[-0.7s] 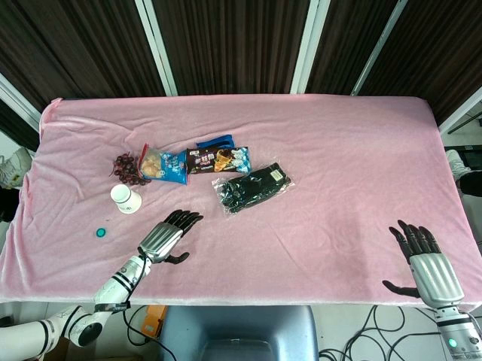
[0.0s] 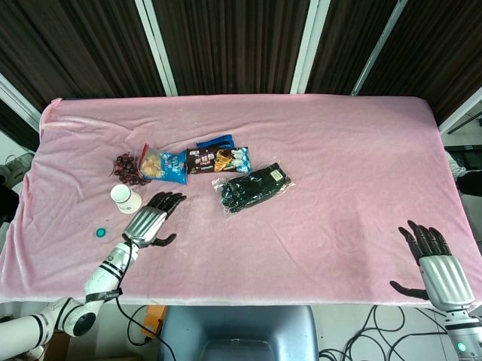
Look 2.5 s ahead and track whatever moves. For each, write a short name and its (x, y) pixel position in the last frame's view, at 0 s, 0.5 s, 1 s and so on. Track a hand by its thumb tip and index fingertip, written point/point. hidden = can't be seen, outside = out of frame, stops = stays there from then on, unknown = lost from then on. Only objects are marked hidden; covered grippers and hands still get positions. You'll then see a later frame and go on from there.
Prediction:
white paper cup: (126, 199) (126, 199) (127, 200) (125, 204) (107, 218) (103, 229)
left robot hand: (175, 235)/(186, 197) (139, 207)/(141, 169) (134, 207)/(134, 178) (131, 208)/(129, 191) (113, 223)/(115, 202) (109, 233)/(112, 211)

